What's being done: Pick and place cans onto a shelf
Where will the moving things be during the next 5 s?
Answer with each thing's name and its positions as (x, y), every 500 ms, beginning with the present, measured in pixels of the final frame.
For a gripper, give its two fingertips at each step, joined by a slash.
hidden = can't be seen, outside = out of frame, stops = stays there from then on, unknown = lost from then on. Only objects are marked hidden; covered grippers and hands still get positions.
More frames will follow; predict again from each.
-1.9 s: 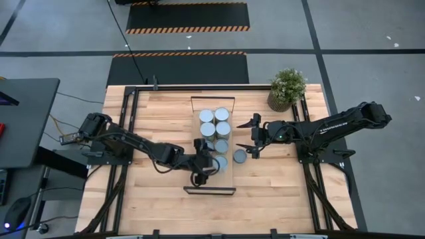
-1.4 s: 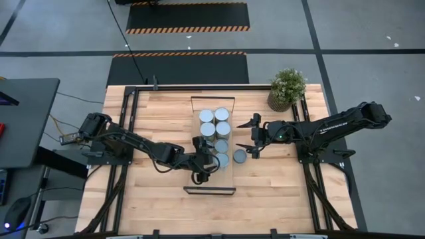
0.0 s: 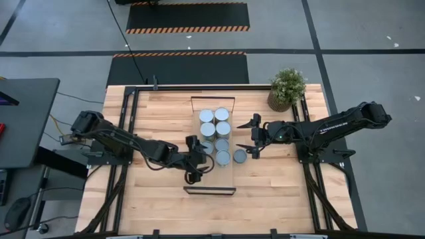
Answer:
silver-topped can: (240, 157) (240, 157) (240, 157) (240, 157) (240, 157) (240, 157) (239, 157) (239, 157) (240, 157) (241, 164) (238, 171)
robot's left gripper: (208, 149)/(210, 167) (201, 144)/(201, 159) (194, 141)/(195, 153) (185, 137)/(186, 144) (177, 131)/(179, 138) (171, 127)/(174, 133) (170, 126)/(172, 133) (173, 132)/(174, 137) (170, 133)/(171, 135) (170, 135)/(170, 135) (170, 137)/(170, 137)
robot's right gripper: (236, 144)/(237, 128) (239, 152)/(239, 137) (241, 162)/(240, 146) (239, 163)/(240, 147) (235, 160)/(238, 144) (238, 161)/(243, 146) (240, 165)/(245, 149) (234, 165)/(239, 150) (234, 162)/(238, 150) (237, 172)/(238, 158) (235, 181)/(233, 166)

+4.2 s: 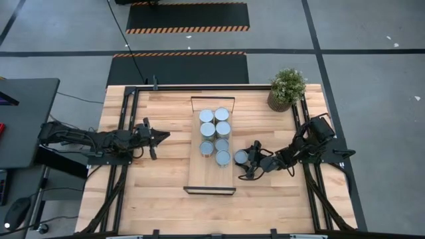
silver-topped can: (241, 157) (241, 168) (236, 173) (235, 177) (228, 181) stops
robot's left gripper: (170, 133)/(170, 134) (170, 135)/(170, 135) (170, 138)/(170, 138) (170, 141)/(170, 141) stops
robot's right gripper: (235, 163)/(239, 151) (238, 175)/(237, 162) (233, 181)/(231, 167) (232, 185)/(230, 171) (226, 189)/(224, 175) (226, 189)/(224, 173) (226, 190)/(224, 172) (227, 190)/(224, 172) stops

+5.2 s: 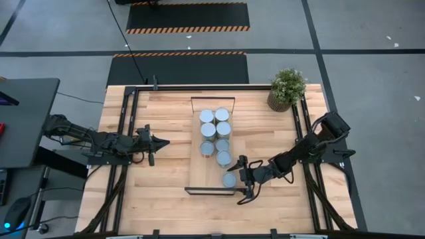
robot's right gripper: (230, 189)/(227, 171) (236, 185)/(233, 167) (238, 182)/(237, 163) (234, 177)/(235, 159) (233, 175)/(234, 157) (241, 170)/(241, 151) (250, 157)/(252, 140) (256, 151)/(256, 134) (259, 146)/(258, 129) (263, 135)/(264, 117) (268, 130)/(271, 113)

